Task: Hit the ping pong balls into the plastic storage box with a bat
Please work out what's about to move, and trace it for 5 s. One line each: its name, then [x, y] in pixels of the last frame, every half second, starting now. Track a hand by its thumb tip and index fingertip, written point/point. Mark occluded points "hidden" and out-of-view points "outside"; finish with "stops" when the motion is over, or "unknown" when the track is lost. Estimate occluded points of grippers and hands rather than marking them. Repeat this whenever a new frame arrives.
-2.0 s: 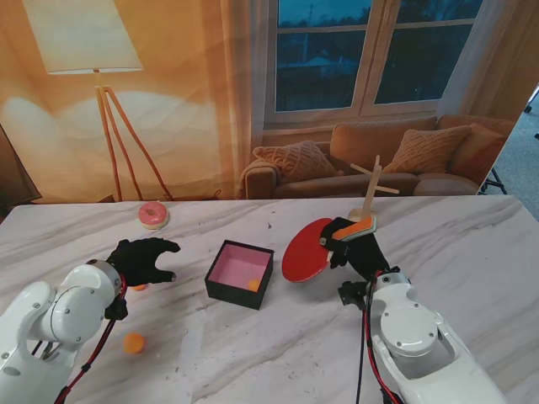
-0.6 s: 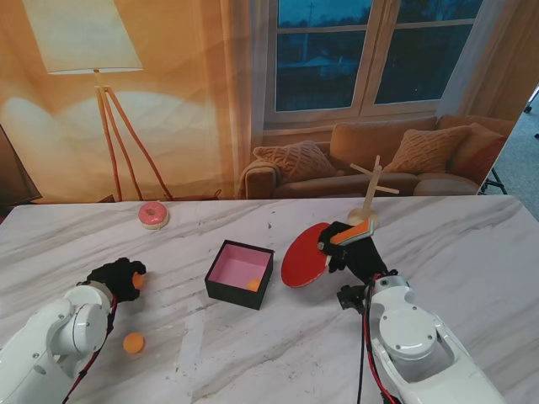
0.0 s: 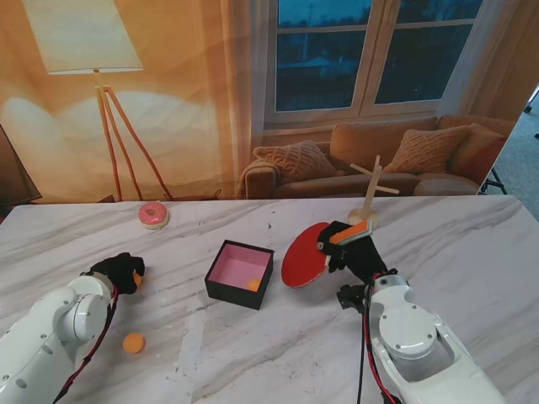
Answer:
orange ping pong ball: [134, 279] [132, 278] [131, 277] hidden hidden [159, 242] [196, 225] [227, 217] [253, 211] [266, 210] [278, 215]
left robot hand: [135, 290]/[142, 273] [134, 288]/[140, 276] [130, 287]/[137, 277] [127, 281]/[134, 272] [136, 271]/[144, 260] [159, 256]/[169, 244] [196, 238]/[207, 229] [228, 230]/[239, 222] [253, 224]/[264, 216] [269, 220]/[278, 212] [280, 222]/[292, 214]

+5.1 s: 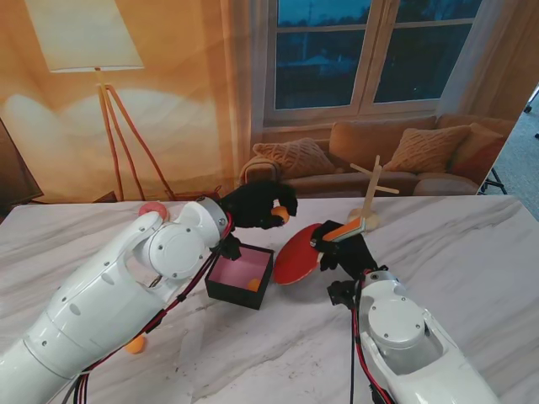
orange ping pong ball: [280, 215] [227, 271] stops
left robot hand: [282, 222]/[294, 214] [280, 222]/[290, 211] [243, 232]/[250, 221] [215, 251]/[221, 235] [187, 271]/[193, 250] [168, 300]/[172, 270] [155, 329]/[162, 292] [152, 344]/[161, 311] [148, 355]/[158, 324] [139, 360]/[149, 336] [134, 361]/[143, 343]

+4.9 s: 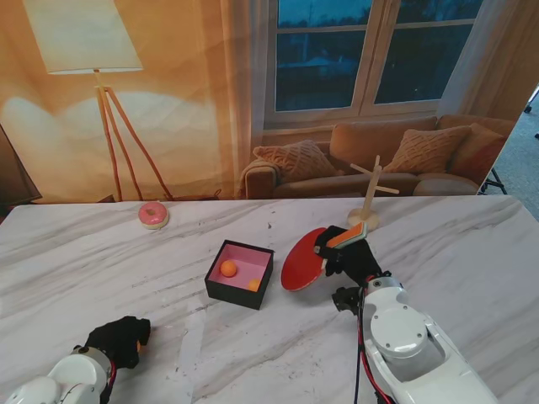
orange ping pong ball: [133, 343] [128, 344] [122, 328] [134, 287] [166, 256] [193, 241] [219, 224] [242, 209] [260, 201] [276, 204] [245, 263]
red ping pong bat: [318, 253] [317, 253] [316, 252] [315, 252] [317, 252] [319, 252] [324, 254] [328, 256] [328, 256] [322, 249] [315, 239]
left robot hand: [135, 361]/[144, 343] [129, 364]/[139, 346] [122, 348]/[133, 329] [134, 304]/[147, 287] [166, 269]/[179, 257] [194, 254]/[205, 242] [221, 237]/[232, 225] [244, 222]/[255, 210] [263, 214]/[275, 202] [279, 215]/[291, 205] [291, 223]/[303, 211]
right robot hand: [317, 249]/[318, 240] [316, 249]/[317, 239] [315, 248]/[316, 239] [315, 247]/[315, 238] [317, 247]/[317, 238] [319, 247]/[320, 238] [324, 249]/[325, 240] [328, 250]/[329, 241] [327, 250]/[328, 242] [323, 243]/[323, 235] [317, 235]/[318, 225]

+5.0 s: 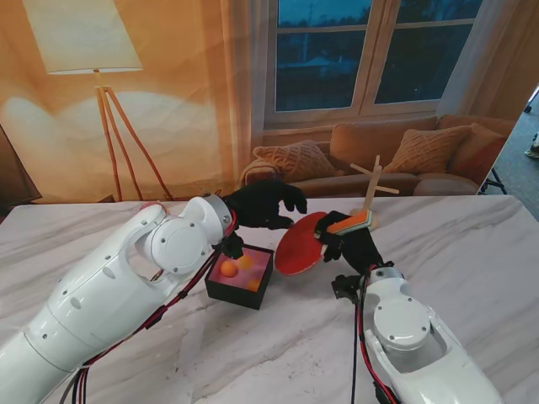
orange ping pong ball: [245, 263] [256, 269] [249, 274] stops
red ping pong bat: [315, 239] [321, 244] [326, 250] [328, 256] [335, 260] [340, 264] [342, 264] [343, 263] [345, 263] [347, 264] [349, 264]
left robot hand: [291, 223]/[303, 211] [272, 227]/[281, 213] [246, 236]/[252, 220] [223, 245]/[228, 223] [208, 250]/[211, 228] [202, 256]/[203, 234] [198, 260]/[198, 239] [195, 263]/[195, 242] [195, 263]/[194, 242] [193, 263]/[191, 242] [190, 264]/[189, 243]
right robot hand: [317, 235]/[318, 225] [322, 239]/[323, 230] [327, 245]/[328, 236] [328, 251]/[329, 241] [334, 255]/[333, 245] [340, 262]/[333, 248] [342, 264]/[337, 238] [345, 263]/[342, 231] [352, 261]/[354, 235] [360, 259]/[361, 238] [366, 256]/[369, 242]

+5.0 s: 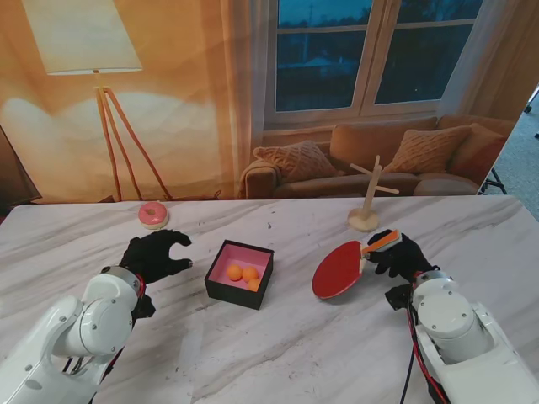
red ping pong bat: [349, 264] [351, 265] [352, 267] [353, 270] [354, 272] [355, 276] [356, 279] [356, 282] stops
left robot hand: [190, 264]/[189, 243] [189, 266]/[186, 245] [187, 266]/[185, 246] [186, 266]/[183, 246] [185, 266]/[183, 246] [186, 265]/[183, 244] [187, 262]/[184, 242] [188, 262]/[185, 242] [189, 261]/[186, 242] [196, 260]/[192, 236] [204, 259]/[197, 231]
right robot hand: [366, 256]/[369, 242] [374, 256]/[375, 245] [378, 257]/[379, 247] [383, 257]/[383, 250] [386, 258]/[387, 252] [388, 260]/[390, 255] [388, 264]/[393, 260] [388, 268]/[393, 264] [388, 272]/[393, 268] [376, 265]/[381, 252] [365, 258]/[368, 235]

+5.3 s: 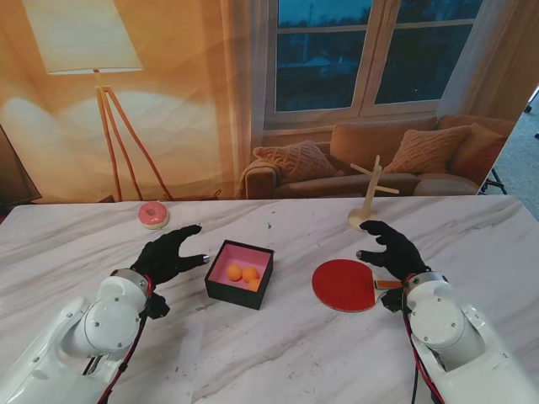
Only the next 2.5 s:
left robot hand: [208, 258]/[200, 228] [216, 260]/[211, 230] [222, 263]/[220, 231] [224, 264]/[223, 231] stops
right robot hand: [358, 254]/[361, 226] [334, 258]/[335, 223] [317, 262]/[317, 222] stops

